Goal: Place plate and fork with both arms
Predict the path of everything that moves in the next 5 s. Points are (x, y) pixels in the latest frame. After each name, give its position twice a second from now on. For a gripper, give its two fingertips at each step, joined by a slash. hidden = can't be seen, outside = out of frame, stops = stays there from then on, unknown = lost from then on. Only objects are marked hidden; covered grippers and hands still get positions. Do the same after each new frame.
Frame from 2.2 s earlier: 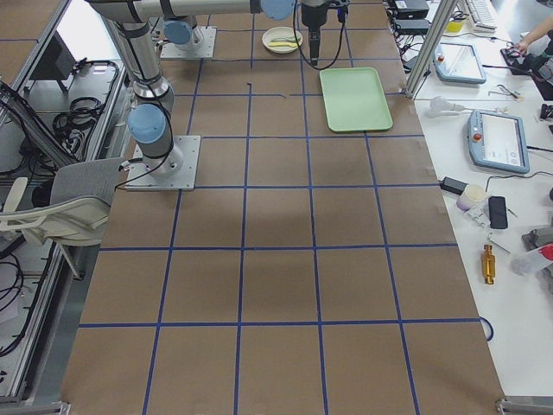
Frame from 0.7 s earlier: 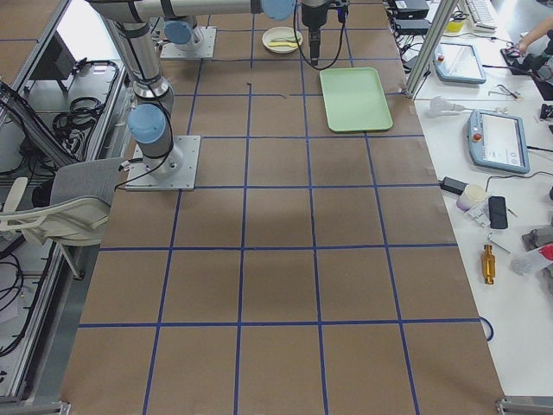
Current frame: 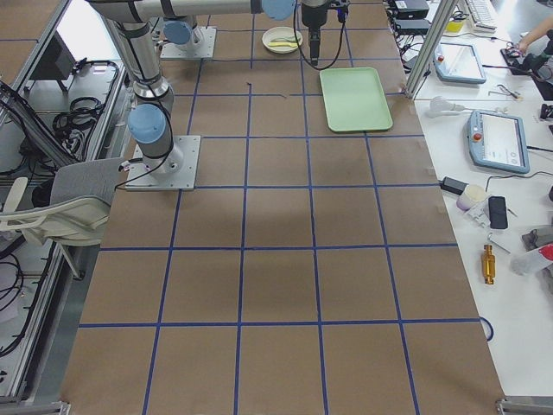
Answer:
round white plate: (283, 40) (283, 40) (283, 40) (283, 40) (283, 40) (283, 40) (283, 40) (283, 40) (285, 39) (294, 32) (303, 26)
yellow plastic fork: (283, 44) (283, 44) (283, 44) (283, 44) (283, 44) (283, 44) (283, 44) (283, 45) (286, 43) (295, 37) (304, 30)
pale green spoon: (283, 39) (283, 39) (283, 39) (283, 39) (283, 39) (283, 39) (284, 39) (284, 40) (286, 39) (295, 32) (304, 26)
robot's left gripper: outside outside outside outside outside/(297, 0) (287, 9)/(288, 15) (283, 20)/(284, 26) (282, 26)/(283, 32) (282, 30)/(283, 31) (285, 28)/(285, 28) (296, 16)/(296, 16)

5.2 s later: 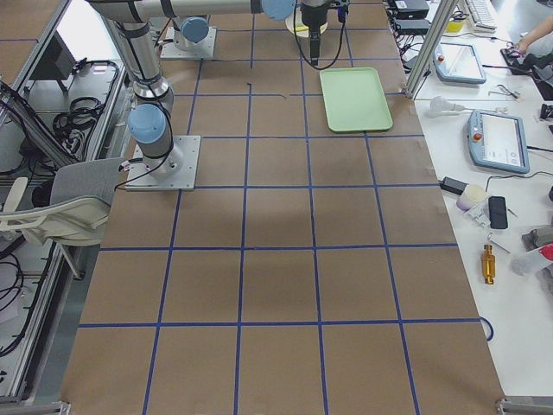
round white plate: (307, 23) (329, 22) (349, 42) (362, 62) (361, 79) (356, 91) stops
yellow plastic fork: (308, 28) (330, 26) (350, 47) (363, 68) (363, 85) (358, 97) stops
pale green spoon: (308, 23) (330, 22) (350, 42) (362, 62) (360, 79) (354, 91) (351, 92) stops
robot's left gripper: (302, 11)/(302, 11) (322, 8)/(322, 9) (344, 30)/(344, 30) (355, 52)/(356, 52) (352, 69)/(352, 69) (348, 80)/(348, 80) (344, 81)/(345, 82) (338, 60)/(344, 66) (327, 19)/(330, 29) outside/(317, 4) outside
robot's right gripper: (315, 48)/(315, 65) (315, 48)/(315, 65) (315, 49)/(314, 65) (314, 49)/(314, 65) (314, 49)/(314, 65) (314, 49)/(314, 66) (314, 49)/(314, 65) (314, 49)/(314, 65) (314, 49)/(314, 66) (316, 51)/(317, 68) (335, 64)/(337, 81)

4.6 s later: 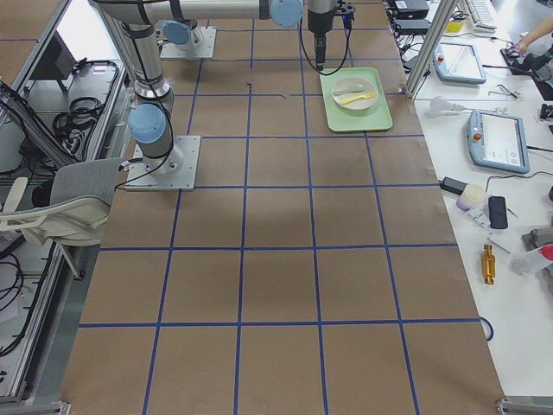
robot's left gripper: outside/(314, 1) outside outside outside outside outside outside/(292, 1) outside/(294, 1) outside/(293, 0) outside/(293, 1) outside/(291, 5)
robot's right gripper: (318, 53)/(319, 69) (341, 69)/(343, 85) (359, 83)/(363, 99) (359, 83)/(363, 98) (357, 83)/(361, 96) (353, 90)/(356, 97) (351, 93)/(353, 100) (347, 96)/(350, 103) (348, 98)/(349, 102) (349, 96)/(351, 99) (354, 98)/(355, 101)

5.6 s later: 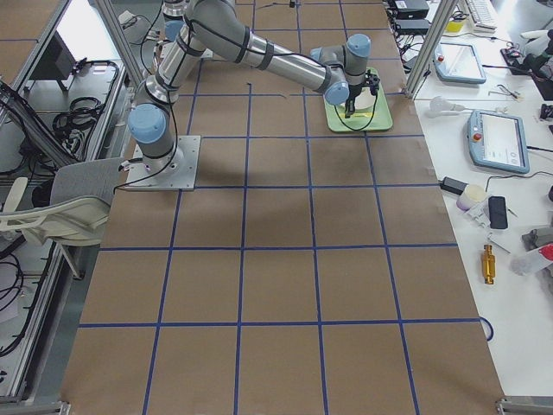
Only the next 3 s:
robot's right gripper: (347, 113)/(348, 117) (349, 114)/(349, 120) (348, 102)/(349, 115) (340, 79)/(340, 94) (322, 56)/(322, 71) (314, 50)/(314, 68) (315, 50)/(315, 67)

